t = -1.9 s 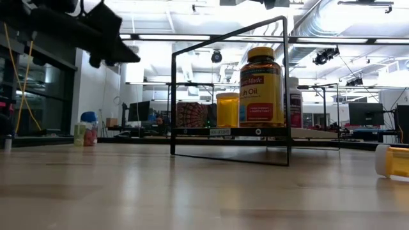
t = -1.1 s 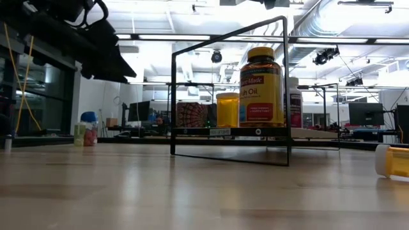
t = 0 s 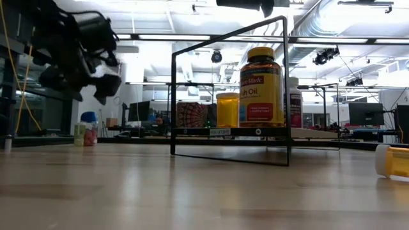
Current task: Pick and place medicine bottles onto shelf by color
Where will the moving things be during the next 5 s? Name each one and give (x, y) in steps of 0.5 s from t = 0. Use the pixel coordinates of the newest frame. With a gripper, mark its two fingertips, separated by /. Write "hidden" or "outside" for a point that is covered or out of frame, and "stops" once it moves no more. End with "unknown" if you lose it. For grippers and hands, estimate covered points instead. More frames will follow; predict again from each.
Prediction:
Tums bottle with blue cap: (89, 128) (89, 128) (90, 128) (98, 127) (126, 117) (174, 86) (223, 78) (246, 93) (252, 103) (253, 104) (255, 106)
yellow fish oil bottle: (261, 89) (261, 89) (261, 89) (261, 89) (261, 89) (261, 89) (261, 89) (265, 88) (268, 88) (268, 88) (273, 85)
robot's left gripper: (82, 99)/(103, 102) (80, 113)/(101, 119) (84, 119)/(104, 127) (93, 121)/(105, 124) (123, 115)/(134, 117) (174, 71)/(183, 72) (231, 71)/(237, 68) (258, 84)/(264, 85) (262, 88)/(265, 88) (264, 90)/(266, 91) (269, 88)/(271, 88)
robot's right gripper: outside/(217, 2) outside/(217, 2) outside/(217, 2) outside/(217, 2) outside/(217, 2) outside outside outside stops

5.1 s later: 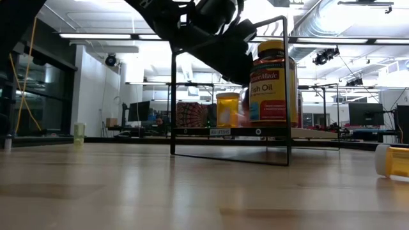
yellow fish oil bottle: (273, 85) (273, 85) (273, 85) (273, 85) (273, 85) (273, 85) (273, 85) (273, 85) (283, 86) (291, 87) (292, 88)
robot's left gripper: (268, 88)/(270, 89) (267, 89)/(270, 90) (258, 79)/(263, 81) (222, 43)/(228, 40) (184, 46)/(186, 33) (157, 11)/outside (157, 9)/outside (157, 9)/outside (157, 9)/outside (157, 10)/outside (157, 12)/outside
robot's right gripper: outside outside outside outside outside (240, 12)/(241, 21) (248, 31)/(243, 38) (242, 41)/(242, 41) (259, 53)/(259, 53) (269, 60)/(269, 60) (261, 27)/(261, 27)

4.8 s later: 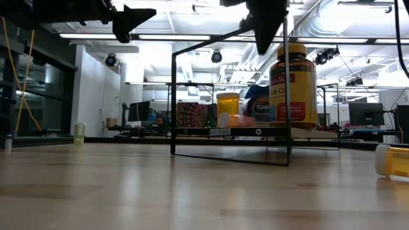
robot's right gripper: (264, 57)/(264, 57) (287, 22)/(287, 22) (292, 73)/(292, 73) (288, 80)/(288, 80) (279, 50)/(279, 50) (242, 38)/(241, 38) (252, 76)/(243, 78) (260, 102)/(249, 101) (259, 115)/(248, 114) (256, 120)/(246, 118) (254, 122)/(245, 121)

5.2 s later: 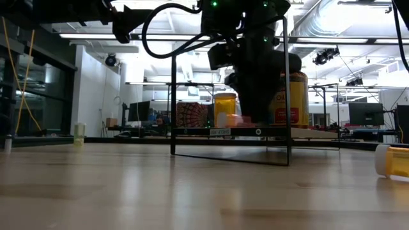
yellow fish oil bottle: (288, 94) (288, 94) (288, 94) (288, 94) (289, 89) (289, 86) (288, 89) stops
pink pill bottle: (236, 121) (238, 121) (238, 121) (239, 120) (241, 112) (241, 107) (239, 110) (235, 101) (224, 70) (214, 39) (217, 28)
yellow-amber pill bottle: (225, 111) (225, 111) (225, 111) (225, 111) (226, 104) (225, 100) (223, 105) (222, 110) stops
black-framed wooden shelf: (254, 115) (254, 115) (254, 115) (254, 115) (255, 108) (255, 104) (254, 110) (253, 114) stops
robot's right gripper: (253, 122)/(246, 121) (249, 121)/(244, 121) (249, 121)/(244, 121) (248, 121)/(245, 121) (255, 111)/(251, 112) (254, 106)/(250, 107) (250, 111)/(247, 111) (254, 111)/(250, 111) (248, 84)/(244, 85) (242, 44)/(240, 46) (210, 27)/(209, 31)

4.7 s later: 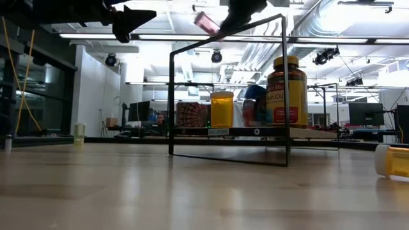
pink pill bottle: (210, 26) (221, 30) (263, 29) (297, 41) (311, 78) (314, 86) (311, 84) (310, 99) (311, 113) (312, 115) (312, 116)
robot's left gripper: (157, 14)/outside (155, 12)/outside (153, 14)/outside (153, 8)/outside stops
robot's right gripper: (224, 33)/(223, 35) (221, 35)/(220, 38) (269, 39)/(268, 42) (307, 47)/(305, 50) (313, 80)/(314, 81) (318, 97)/(320, 99) (313, 91)/(315, 93) (310, 104)/(312, 105) (313, 121)/(316, 121) (314, 127)/(316, 128) (314, 130)/(316, 130)

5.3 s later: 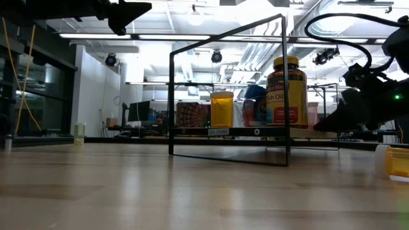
robot's right gripper: (312, 129)/(316, 130) (314, 128)/(315, 131) (334, 117)/(333, 121) (388, 58)/(385, 79) (396, 87)/(391, 100) (391, 140)/(387, 143) (375, 139)/(377, 142) (377, 161)/(383, 160) (367, 167)/(377, 165) (369, 169)/(378, 167) (371, 168)/(375, 167)

